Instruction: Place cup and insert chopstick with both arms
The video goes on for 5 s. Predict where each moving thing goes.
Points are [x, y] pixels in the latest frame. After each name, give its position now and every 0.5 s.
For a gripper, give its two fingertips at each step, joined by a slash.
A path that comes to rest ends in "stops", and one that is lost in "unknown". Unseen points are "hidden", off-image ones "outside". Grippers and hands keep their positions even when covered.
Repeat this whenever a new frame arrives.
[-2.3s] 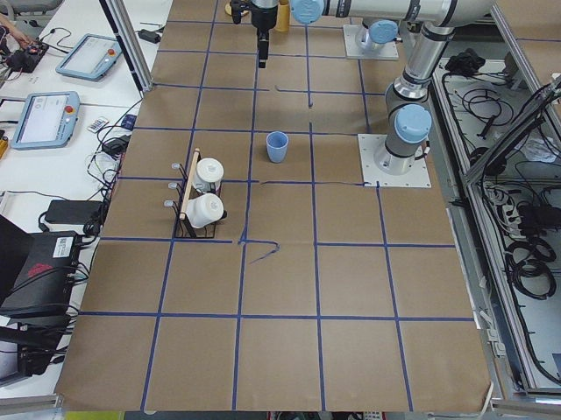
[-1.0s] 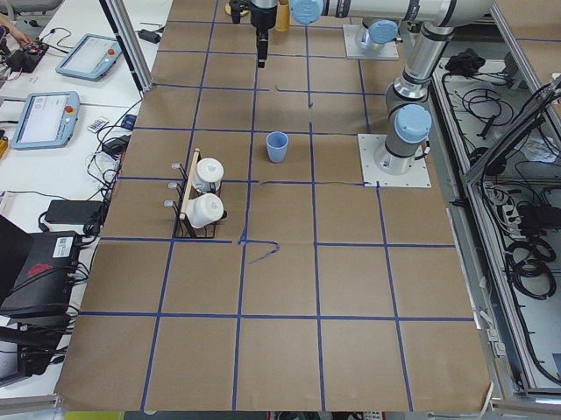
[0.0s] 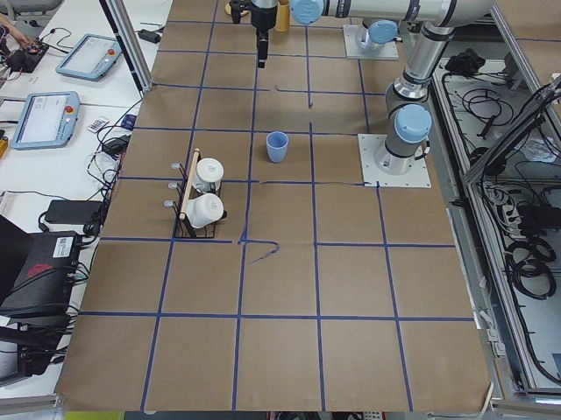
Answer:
light blue cup: [277, 147] [277, 147] [277, 147] [277, 147] [277, 147] [277, 147] [277, 147] [277, 147] [273, 132] [269, 116] [265, 99]
black robot gripper: [261, 68]/[261, 63] [262, 69]/[262, 64] [262, 69]/[262, 64] [263, 70]/[263, 65] [264, 87]/[264, 81] [268, 109]/[268, 102] [272, 132]/[272, 124] [276, 156]/[276, 146] [274, 140]/[273, 130] [271, 121]/[270, 112] [268, 101]/[267, 93]

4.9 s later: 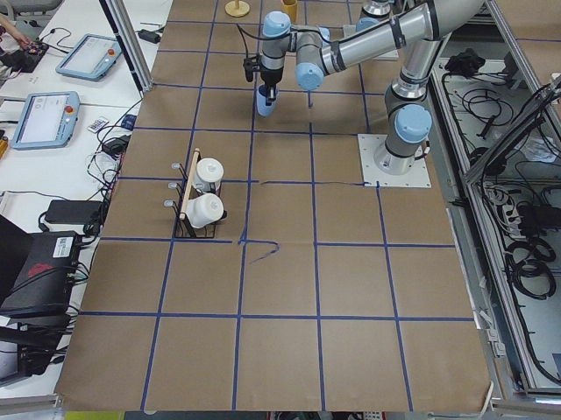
light blue cup: [266, 102] [257, 74] [255, 78] stops
pink chopstick: hidden hidden hidden hidden hidden hidden hidden hidden [251, 51] [252, 57] [253, 62]
black robot gripper: [269, 104]/[267, 96] [263, 76]/[260, 70] [260, 80]/[257, 74] [256, 77]/[255, 72] [250, 71]/[252, 65] [248, 68]/[249, 63] [248, 68]/[249, 62] [252, 69]/[253, 63] stops

